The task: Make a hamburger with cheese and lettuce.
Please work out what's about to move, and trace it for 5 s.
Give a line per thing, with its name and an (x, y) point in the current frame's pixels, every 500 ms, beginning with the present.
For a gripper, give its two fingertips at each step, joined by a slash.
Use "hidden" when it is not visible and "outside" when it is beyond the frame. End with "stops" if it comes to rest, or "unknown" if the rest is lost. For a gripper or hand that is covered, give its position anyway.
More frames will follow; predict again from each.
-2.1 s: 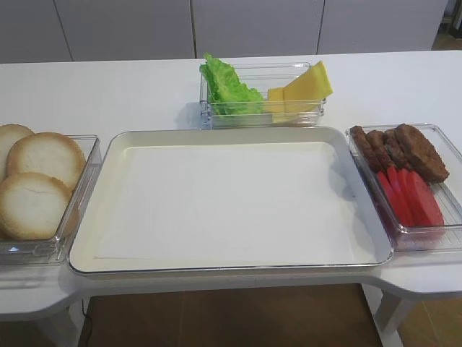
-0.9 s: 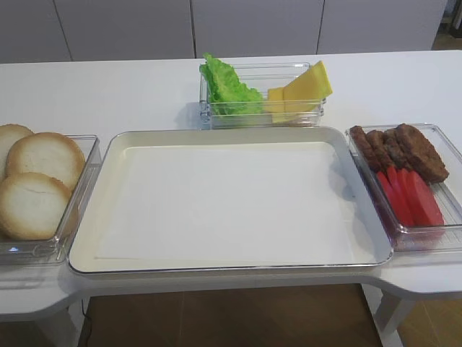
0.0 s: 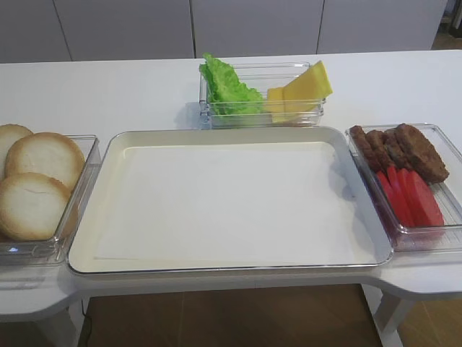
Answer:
toasted bun half: (9, 152) (9, 152) (9, 152) (8, 152) (6, 152) (3, 148) (2, 135) (1, 88) (78, 50) (195, 116) (262, 167)
robot's left gripper: outside outside outside outside/(5, 139) outside outside outside outside (50, 25)/(58, 22) (217, 84)/(225, 79) (248, 157)/(256, 154)

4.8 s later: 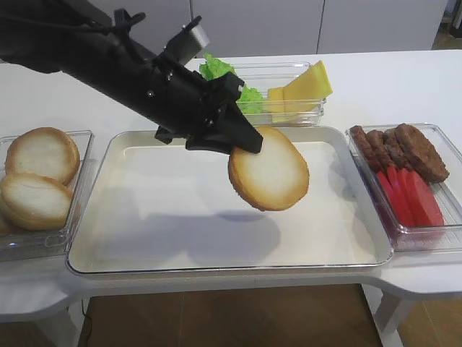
toasted bun half: (269, 168) (251, 168) (238, 185) (233, 190) (231, 193) (230, 195) stops
robot's left gripper: (250, 150)/(258, 147) (226, 150)/(233, 146) (218, 172)/(226, 168) (216, 175)/(226, 171) (209, 177)/(234, 167) (206, 139)/(240, 129) (128, 123)/(166, 127) (35, 94)/(72, 99) outside outside outside

